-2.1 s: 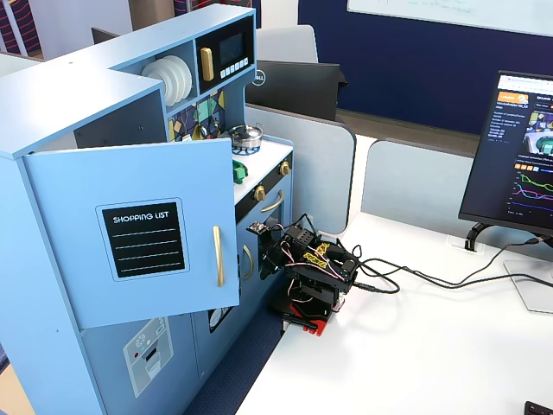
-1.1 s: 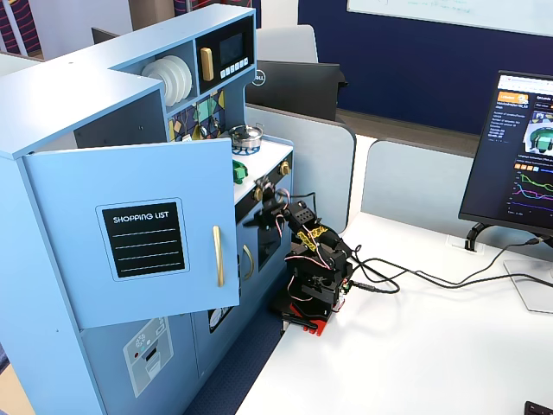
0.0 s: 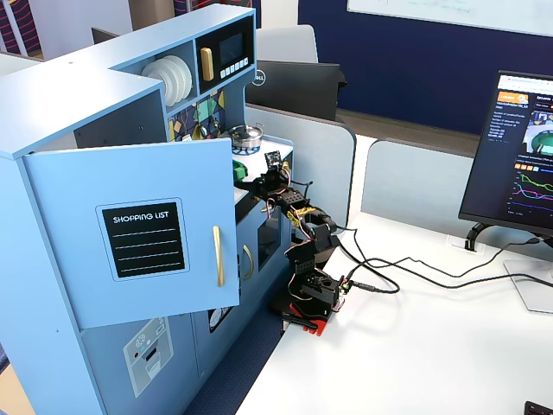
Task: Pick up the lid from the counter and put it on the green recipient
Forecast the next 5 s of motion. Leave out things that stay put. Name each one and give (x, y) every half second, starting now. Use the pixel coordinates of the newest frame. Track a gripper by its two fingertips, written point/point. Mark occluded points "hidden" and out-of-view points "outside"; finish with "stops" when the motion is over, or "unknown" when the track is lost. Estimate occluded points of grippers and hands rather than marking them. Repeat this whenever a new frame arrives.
green pot: (226, 170) (226, 170) (226, 170) (223, 169) (217, 166) (206, 156) (194, 145) hidden hidden hidden hidden
black robot gripper: (232, 186)/(237, 182) (228, 179)/(236, 173) (224, 177)/(235, 171) (223, 176)/(231, 172) (220, 174)/(225, 171) (213, 163)/(218, 160) (207, 152)/(211, 148) (200, 164)/(203, 160) (196, 169)/(199, 165) stops

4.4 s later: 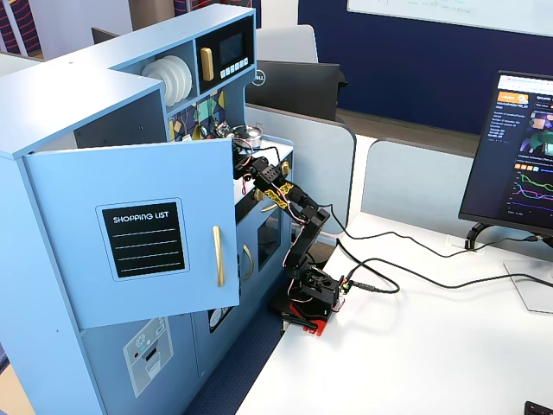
black robot gripper: (195, 170)/(199, 167) (195, 170)/(199, 167) (195, 170)/(199, 167) (195, 171)/(200, 166) (195, 171)/(201, 165) (194, 171)/(202, 165) (194, 171)/(202, 165) (194, 172)/(203, 165) (195, 173)/(203, 167) (205, 179)/(211, 174) (226, 205)/(231, 202)

